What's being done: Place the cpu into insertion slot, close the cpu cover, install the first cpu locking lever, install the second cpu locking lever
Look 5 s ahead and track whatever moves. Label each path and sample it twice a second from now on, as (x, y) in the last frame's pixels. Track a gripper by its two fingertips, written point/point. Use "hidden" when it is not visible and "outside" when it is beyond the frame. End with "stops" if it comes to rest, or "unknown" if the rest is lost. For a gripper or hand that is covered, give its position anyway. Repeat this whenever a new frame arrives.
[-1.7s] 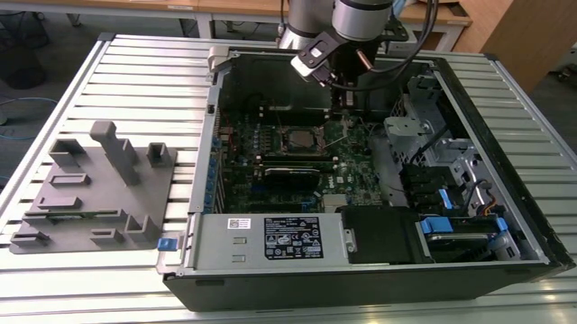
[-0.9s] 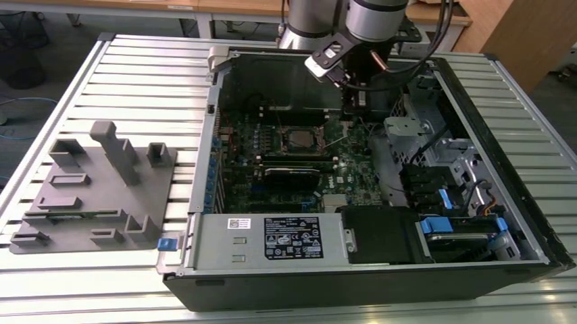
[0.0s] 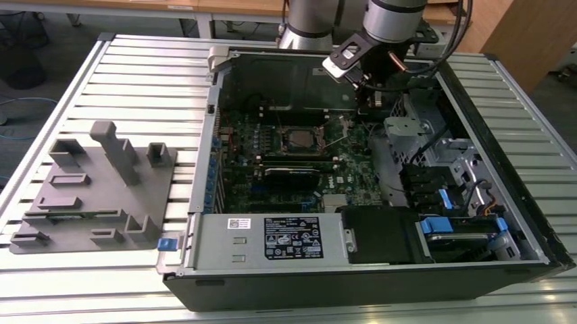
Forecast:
metal CPU socket cover: (334, 131) (334, 131) (334, 131) (334, 131) (334, 131) (334, 131) (334, 131) (334, 130) (332, 129) (329, 127) (323, 127)
gripper: (356, 127)/(356, 127) (356, 127)/(356, 127) (356, 129)/(356, 129) (355, 132)/(355, 132) (354, 135)/(354, 135) (354, 135)/(354, 135) (354, 135)/(354, 135) (351, 135)/(351, 135) (347, 135)/(347, 135) (341, 135)/(341, 135) (334, 135)/(334, 135)

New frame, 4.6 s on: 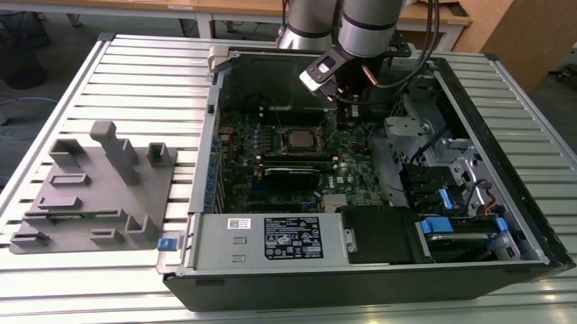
metal CPU socket cover: (328, 127) (322, 128) (316, 128) (311, 130) (306, 135) (302, 139) stops
gripper: (340, 135)/(340, 135) (333, 135)/(333, 135) (326, 135)/(326, 135) (319, 135)/(319, 135) (314, 135)/(314, 135) stops

